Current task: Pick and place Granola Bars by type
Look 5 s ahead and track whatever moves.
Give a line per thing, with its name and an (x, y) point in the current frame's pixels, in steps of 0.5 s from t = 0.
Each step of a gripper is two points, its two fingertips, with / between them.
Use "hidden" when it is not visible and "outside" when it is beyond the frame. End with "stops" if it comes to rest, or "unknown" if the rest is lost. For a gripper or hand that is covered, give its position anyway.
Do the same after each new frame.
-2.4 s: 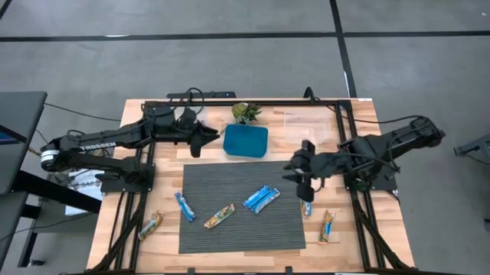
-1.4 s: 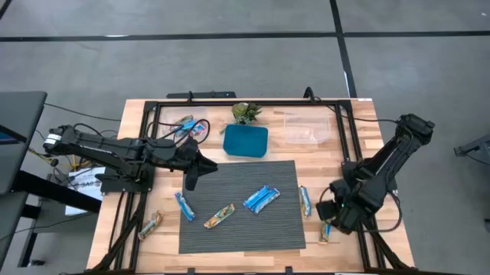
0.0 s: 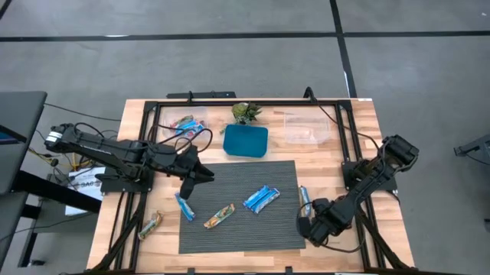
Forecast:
orange granola bar: (326, 228) hidden hidden hidden (312, 130) hidden (312, 129) stops
blue granola bar: (305, 202) (305, 202) (305, 202) (305, 202) (305, 202) (305, 202) (305, 202) (305, 198) (306, 181) (307, 164) (305, 149)
robot's left gripper: (214, 176)/(214, 180) (216, 172)/(216, 176) (213, 142)/(215, 145) (209, 136)/(211, 139) (208, 137)/(211, 139) (215, 155)/(216, 158) (215, 163)/(216, 166) (215, 165)/(216, 169) (215, 166)/(215, 169) (216, 158)/(217, 162) (213, 142)/(215, 145)
robot's right gripper: (319, 229)/(321, 229) (317, 204)/(317, 204) (318, 152)/(318, 152) (315, 124)/(317, 124) (313, 119)/(320, 118) (308, 150)/(315, 148) (301, 191)/(309, 188) (299, 206)/(307, 203) (302, 206)/(305, 205) (294, 179)/(294, 179) (303, 138)/(303, 138)

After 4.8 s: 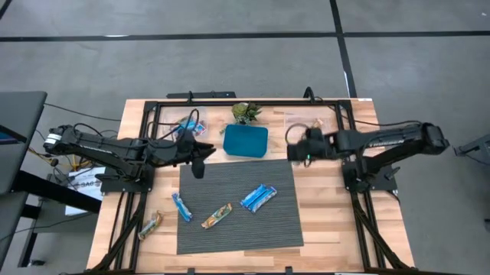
blue granola bar: (307, 154) (303, 142) (299, 131) (298, 129) (298, 129) (298, 129) (298, 129) (298, 129) (298, 129) hidden hidden
orange granola bar: (217, 216) (217, 216) (217, 216) (217, 216) (217, 216) (217, 216) (217, 216) (217, 216) (217, 216) (227, 198) (240, 166)
robot's left gripper: (214, 146)/(216, 149) (212, 142)/(215, 145) (212, 142)/(214, 145) (215, 163)/(216, 166) (214, 192)/(216, 195) (217, 205)/(219, 208) (217, 211)/(221, 216) (214, 211)/(219, 218) (212, 214)/(216, 221) (224, 211)/(225, 212) (239, 164)/(239, 165)
robot's right gripper: (298, 152)/(299, 152) (310, 125)/(311, 125) (310, 121)/(316, 121) (286, 142)/(291, 138) (280, 159)/(282, 152) (282, 163)/(284, 156) (284, 163)/(286, 157) (284, 163)/(286, 157) (284, 163)/(286, 157) (279, 162)/(282, 157) (265, 142)/(267, 139)

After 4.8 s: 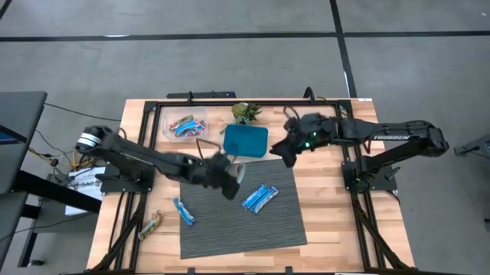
orange granola bar: (237, 177) (247, 143) (248, 136) (249, 133) (258, 135) (290, 129) (304, 125) stops
robot's left gripper: (235, 179)/(236, 179) (247, 144)/(247, 144) (251, 135)/(252, 136) (251, 134)/(251, 135) (246, 133)/(248, 135) (232, 152)/(236, 156) (213, 173)/(217, 178) (192, 187)/(198, 192) (156, 196)/(162, 201) (150, 213)/(157, 216) (150, 222)/(157, 225)
robot's right gripper: (270, 152)/(272, 148) (263, 135)/(263, 132) (259, 130)/(259, 127) (247, 130)/(247, 128) (254, 130)/(254, 130) (290, 123)/(291, 123) (307, 113)/(309, 112) (303, 118)/(310, 114) (294, 123)/(301, 117) (293, 127)/(300, 122) (292, 127)/(299, 121)

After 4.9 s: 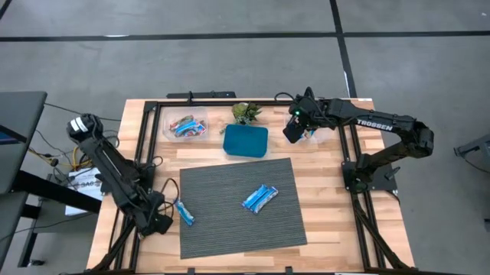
orange granola bar: (151, 225) (151, 225) (170, 223) (189, 195) (215, 145) (241, 139) (252, 138) (260, 135) (294, 125) (299, 128) (299, 128)
robot's left gripper: (149, 221)/(156, 225) (150, 225)/(157, 229) (157, 229)/(157, 229) (192, 193)/(192, 193) (211, 139)/(211, 139) (241, 137)/(241, 137) (255, 134)/(255, 134) (252, 137)/(253, 138) (244, 152)/(247, 155) (243, 160)/(245, 163) (220, 189)/(221, 193)
robot's right gripper: (293, 127)/(299, 121) (292, 126)/(298, 121) (291, 126)/(297, 121) (269, 147)/(271, 143) (255, 150)/(255, 146) (253, 147)/(252, 143) (253, 147)/(252, 144) (257, 146)/(258, 145) (294, 125)/(296, 124) (311, 118)/(315, 116) (302, 125)/(311, 118)

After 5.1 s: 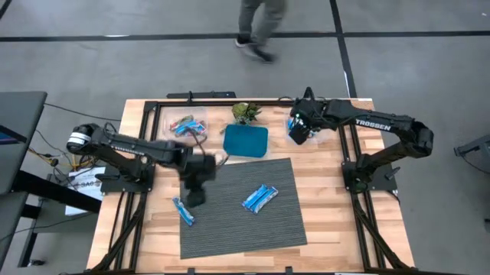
blue granola bar: (183, 211) (183, 211) (183, 211) (192, 198) (215, 166) (238, 134) (243, 133) (243, 138) stops
robot's left gripper: (204, 196)/(205, 201) (182, 199)/(180, 205) (185, 206)/(181, 212) (186, 213)/(186, 214) (216, 178)/(216, 178) (239, 125)/(239, 125) (240, 134)/(242, 136) (247, 131)/(250, 135) (239, 147)/(239, 153) (231, 158)/(233, 163) (223, 174)/(225, 178)
robot's right gripper: (300, 128)/(309, 121) (294, 136)/(301, 127) (293, 138)/(301, 129) (293, 137)/(301, 129) (280, 144)/(287, 136) (276, 143)/(283, 135) (276, 144)/(282, 136) (281, 167)/(282, 155) (284, 191)/(280, 179) (279, 199)/(274, 188) (272, 199)/(270, 193)

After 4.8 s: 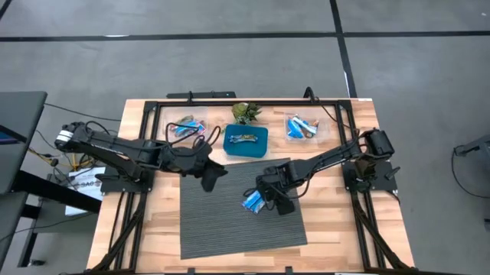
blue granola bar: (264, 200) (265, 199) (265, 199) (258, 181) (251, 160) (244, 141) (245, 147) stops
blue granola bar: (255, 196) (256, 196) (256, 196) (257, 195) (258, 195) (259, 195) (259, 195) (259, 195) (258, 194) (257, 182) (257, 158)
robot's left gripper: (224, 168)/(227, 172) (222, 175)/(224, 179) (221, 175)/(224, 179) (221, 175)/(224, 179) (220, 152)/(224, 156) (212, 146)/(217, 148) (218, 158)/(222, 163) (220, 175)/(222, 181) (219, 176)/(221, 181) (219, 176)/(220, 181) (223, 168)/(225, 173)
robot's right gripper: (274, 201)/(270, 192) (272, 197)/(271, 194) (271, 195)/(271, 194) (271, 192)/(271, 192) (255, 141)/(255, 141) (257, 141)/(258, 140) (260, 155)/(260, 144) (266, 190)/(261, 179) (267, 193)/(262, 183) (264, 191)/(263, 189) (246, 173)/(246, 172)

